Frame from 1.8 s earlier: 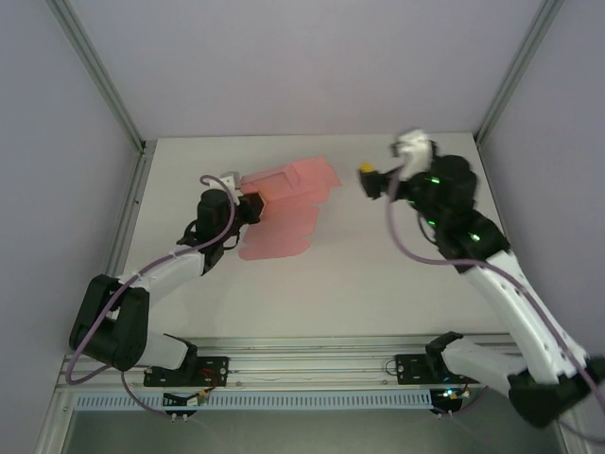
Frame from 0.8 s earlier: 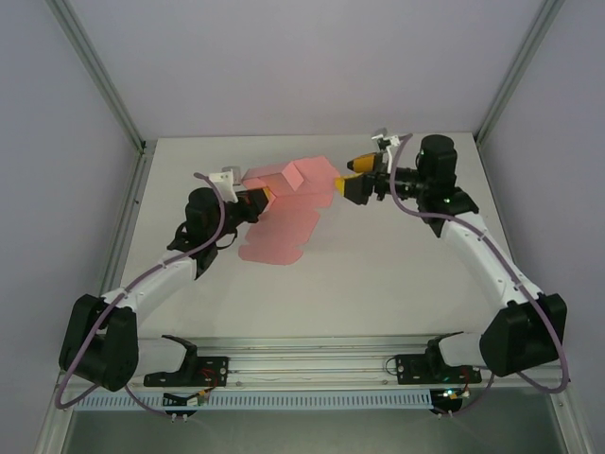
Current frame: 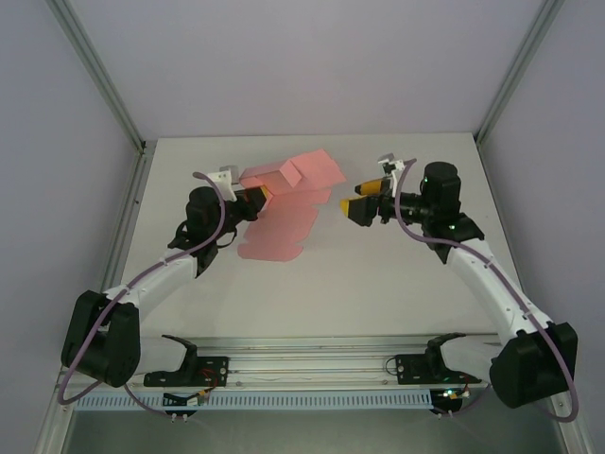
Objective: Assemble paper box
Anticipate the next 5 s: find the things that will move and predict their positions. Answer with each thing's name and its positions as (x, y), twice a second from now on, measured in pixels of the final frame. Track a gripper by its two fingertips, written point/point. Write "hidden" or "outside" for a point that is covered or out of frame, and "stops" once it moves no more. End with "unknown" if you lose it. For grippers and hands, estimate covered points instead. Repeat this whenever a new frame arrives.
pink paper box: (286, 201) (287, 199) (284, 199) (281, 204) (285, 213) (283, 221) (280, 224) stops
robot's left gripper: (264, 184)/(265, 184) (265, 182)/(266, 182) (268, 183)/(269, 183) (255, 189)/(256, 189) (262, 190)/(264, 190) (269, 194)/(270, 195) (272, 195)/(273, 195) (271, 199)/(272, 199) (261, 203)/(262, 203) (260, 205)/(261, 205) (256, 207)/(257, 207)
robot's right gripper: (343, 199)/(358, 186) (326, 194)/(338, 185) (306, 190)/(324, 177) (297, 187)/(326, 176) (330, 192)/(363, 180) (374, 176)/(397, 168) (325, 204)/(332, 190) (302, 213)/(312, 197) (300, 205)/(313, 193) (291, 212)/(304, 198) (293, 205)/(305, 195)

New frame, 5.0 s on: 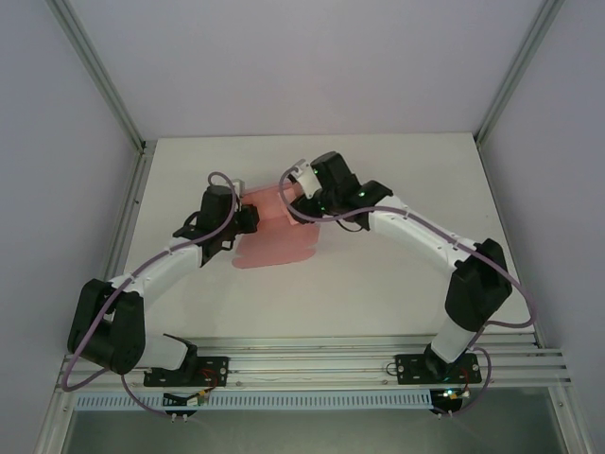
pink paper box: (276, 227) (287, 215) (291, 216) (293, 214) (295, 212) (297, 209) (303, 201) (302, 206) (304, 218) (296, 225) (299, 246)
robot's left gripper: (256, 208)/(257, 208) (258, 207)/(260, 207) (260, 208)/(261, 208) (261, 205)/(263, 205) (263, 205)/(265, 205) (267, 206)/(269, 205) (269, 198)/(270, 198) (269, 204)/(271, 204) (276, 199)/(277, 199) (266, 199)/(267, 199) (289, 241)/(290, 242)
robot's right gripper: (293, 205)/(305, 195) (309, 184)/(311, 183) (308, 189)/(317, 184) (308, 190)/(322, 183) (314, 188)/(320, 184) (319, 175)/(321, 174) (318, 161)/(319, 160) (316, 173)/(324, 169) (304, 194)/(335, 175) (351, 193)/(386, 184) (373, 208)/(408, 209)

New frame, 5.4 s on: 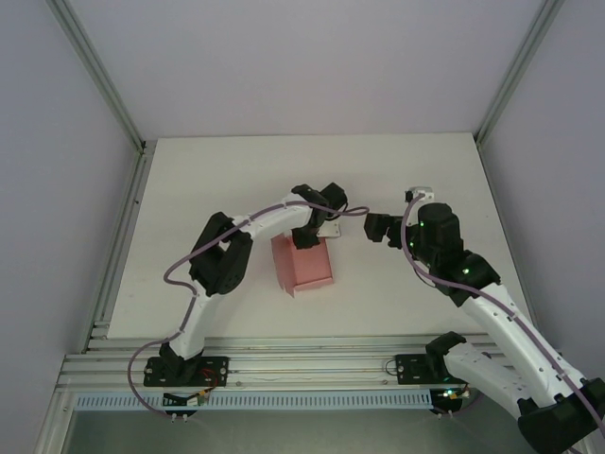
pink paper box: (302, 261) (305, 254) (305, 254) (305, 254) (306, 242) (310, 222) stops
robot's left gripper: (302, 231)/(302, 235) (314, 198)/(319, 225) (188, 160)/(228, 161) (169, 215)/(206, 205) (174, 218)/(210, 208) (193, 213)/(228, 206) (250, 191)/(273, 207) (269, 189)/(279, 205) (273, 187)/(280, 201) (278, 196)/(281, 201) (278, 197)/(280, 205)
robot's right gripper: (375, 212)/(409, 213) (379, 215)/(413, 217) (330, 206)/(354, 195) (306, 237)/(315, 223) (318, 227)/(319, 226) (329, 240)/(339, 240) (342, 218)/(371, 215) (340, 199)/(356, 188) (340, 208)/(348, 201) (345, 210)/(346, 209) (342, 217)/(342, 216)

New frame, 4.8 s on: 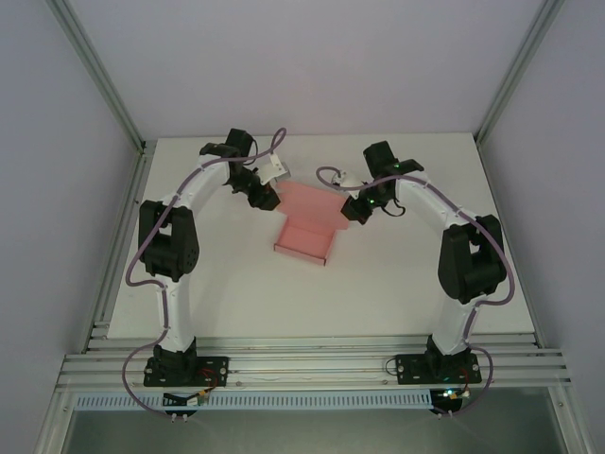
pink paper box: (309, 221) (304, 229) (309, 213) (310, 199) (308, 201) (307, 205) (305, 210) (303, 215) (299, 220) (291, 228) (285, 238)
robot's left gripper: (279, 195)/(282, 202) (275, 198)/(277, 208) (282, 199)/(282, 200) (288, 174)/(288, 175) (287, 179)/(289, 179) (288, 189)/(291, 189) (289, 188)/(292, 188) (289, 199)/(293, 200) (278, 209)/(300, 214) (240, 217)/(273, 217) (238, 216)/(269, 206)
robot's right gripper: (344, 212)/(344, 212) (342, 219)/(342, 218) (345, 205)/(345, 205) (341, 184)/(341, 184) (335, 185)/(335, 185) (333, 195)/(333, 195) (332, 198)/(332, 198) (333, 208)/(333, 208) (327, 217)/(328, 217) (323, 220)/(324, 220) (315, 227)/(315, 227)

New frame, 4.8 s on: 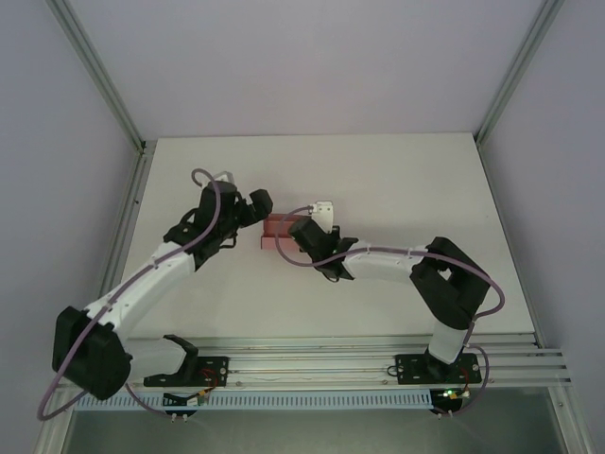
pink paper box: (285, 233) (285, 247) (284, 243) (283, 245) (282, 249) (282, 248) (283, 248) (285, 246) (286, 238) (288, 232) (298, 233)
robot's left gripper: (232, 205)/(264, 195) (248, 230)/(275, 221) (250, 244)/(273, 237) (253, 244)/(272, 239) (254, 247)/(272, 243) (249, 242)/(270, 236) (258, 241)/(268, 237) (258, 243)/(261, 240) (258, 241)/(261, 239) (253, 189)/(278, 197) (295, 221)/(301, 257)
robot's right gripper: (317, 225)/(317, 225) (310, 242)/(321, 240) (296, 267)/(324, 257) (305, 227)/(331, 225) (304, 240)/(319, 240) (304, 239)/(323, 240) (305, 235)/(326, 240) (299, 234)/(316, 242) (294, 238)/(301, 242) (304, 224)/(310, 231) (318, 225)/(323, 236)

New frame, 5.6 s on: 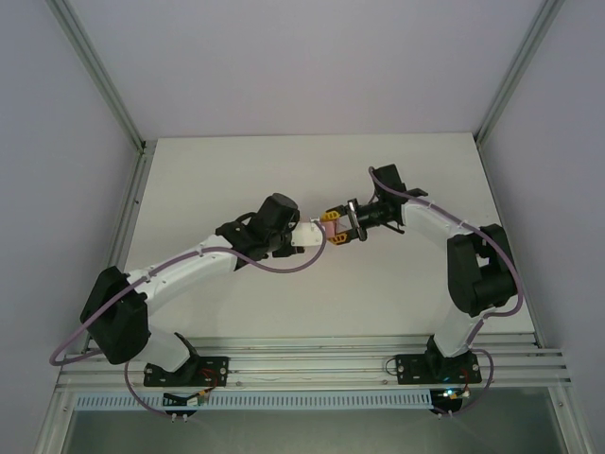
pink paper box: (309, 235) (306, 240) (303, 245) (301, 249) stops
robot's left gripper: (301, 215)/(302, 233) (299, 221)/(299, 235) (293, 237)/(292, 250) (297, 240)/(296, 252) stops
robot's right gripper: (321, 223)/(326, 236) (347, 199)/(361, 229) (352, 207)/(378, 198) (330, 232)/(339, 225) (329, 228)/(330, 228) (325, 224)/(325, 224) (324, 223)/(324, 223) (325, 227)/(325, 227) (324, 224)/(324, 224) (322, 225)/(323, 225) (327, 230)/(328, 230)

